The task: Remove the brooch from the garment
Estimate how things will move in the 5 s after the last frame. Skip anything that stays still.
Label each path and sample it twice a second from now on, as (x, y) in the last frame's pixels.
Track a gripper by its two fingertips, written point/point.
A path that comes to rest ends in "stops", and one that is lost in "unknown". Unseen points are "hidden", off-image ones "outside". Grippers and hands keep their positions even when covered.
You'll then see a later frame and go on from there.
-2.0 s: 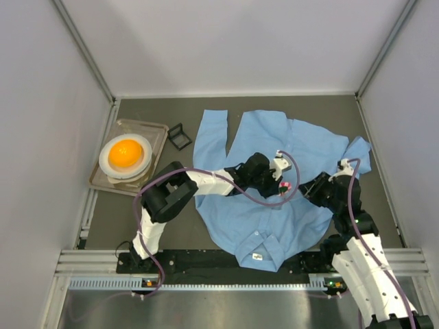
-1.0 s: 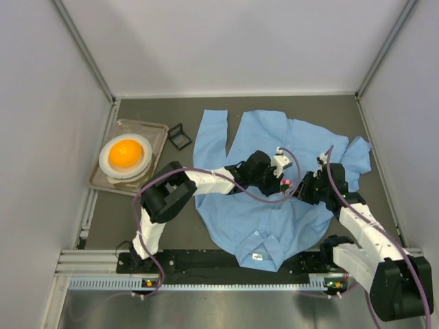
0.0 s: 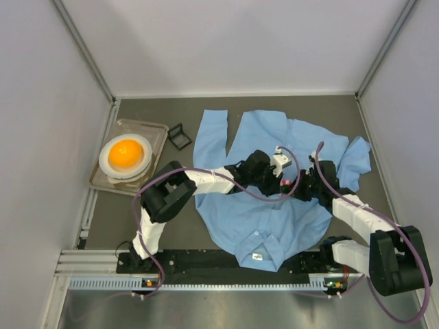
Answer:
pink flower brooch: (285, 186) (281, 184) (278, 181) (274, 179) (269, 178) (268, 178) (268, 178) (268, 179) (268, 184) (268, 183) (270, 180)
robot's left gripper: (279, 191)/(280, 192) (277, 189)/(278, 189) (273, 185)/(274, 185) (268, 183)/(269, 183) (265, 183)/(266, 183) (265, 184)/(266, 184) (266, 183)/(266, 183) (266, 185)/(266, 185) (265, 190)/(266, 190) (266, 188)/(266, 188) (269, 186)/(269, 186)
robot's right gripper: (284, 191)/(284, 191) (283, 188)/(283, 188) (282, 178)/(283, 178) (277, 183)/(283, 184) (270, 194)/(276, 194) (271, 194)/(273, 194) (271, 195)/(271, 195) (270, 196)/(270, 196) (268, 195)/(268, 195) (264, 194)/(272, 194) (265, 196)/(273, 196)

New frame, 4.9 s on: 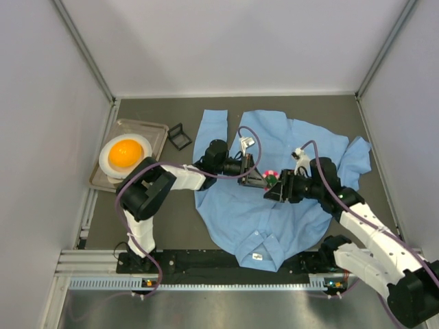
pink flower brooch: (270, 180) (270, 180) (270, 180) (270, 181) (270, 184) (270, 187) (270, 187) (270, 189) stops
robot's left gripper: (268, 186)/(269, 186) (268, 186)/(269, 186) (268, 186)/(268, 186) (268, 187)/(268, 187) (268, 190)/(268, 189) (268, 191)/(268, 191) (268, 192)/(268, 191) (266, 198)/(266, 198) stops
robot's right gripper: (264, 196)/(273, 195) (262, 195)/(268, 196) (260, 191)/(266, 193) (260, 189)/(266, 191) (261, 186)/(266, 187) (260, 182)/(266, 183) (273, 169)/(280, 170) (273, 190)/(278, 191) (270, 186)/(273, 186) stops

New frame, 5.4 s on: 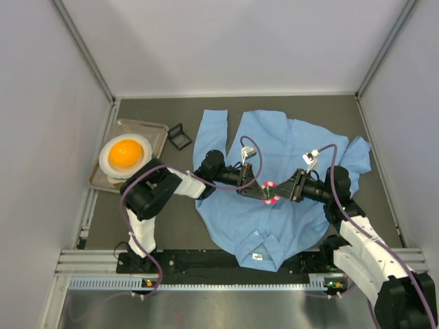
robot's left gripper: (267, 198)/(267, 198) (267, 197)/(267, 197) (264, 197)/(265, 195) (266, 192)/(268, 190) (267, 192)/(267, 190) (266, 194)/(267, 193) (266, 195)/(266, 194) (265, 199)/(266, 198) (264, 203)/(266, 203) (258, 198)/(261, 197) (263, 192)/(263, 191)

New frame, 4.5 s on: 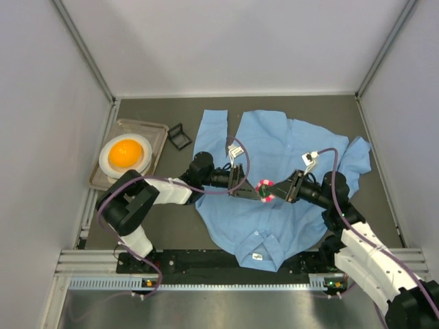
robot's left gripper: (258, 198)/(261, 197) (263, 192)/(263, 191) (263, 191)/(263, 190) (263, 191)/(263, 190) (263, 190)/(264, 190) (264, 190)/(264, 190) (264, 191)/(264, 191) (265, 192)/(265, 192) (265, 193)/(266, 193) (267, 194)/(268, 194) (261, 197)/(263, 197)

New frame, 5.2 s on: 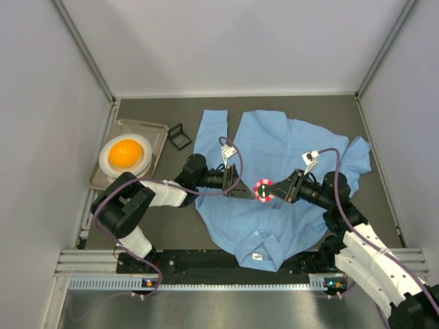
pink flower brooch: (263, 191) (262, 191) (246, 178) (234, 180) (222, 182) (215, 180) (209, 178) (189, 148) (179, 142) stops
robot's left gripper: (254, 197)/(256, 197) (257, 193)/(257, 193) (241, 182)/(241, 182) (216, 182)/(216, 182) (214, 185)/(214, 185) (214, 185)/(214, 185) (195, 181)/(203, 172) (164, 170)/(180, 164) (160, 171)/(180, 169) (163, 171)/(182, 170) (165, 172)/(184, 171)
robot's right gripper: (265, 187)/(266, 187) (263, 188)/(264, 188) (262, 185)/(267, 184) (239, 204)/(244, 192) (228, 194)/(230, 186) (225, 185)/(226, 182) (218, 180)/(218, 180) (194, 152)/(194, 152) (182, 148)/(182, 148) stops

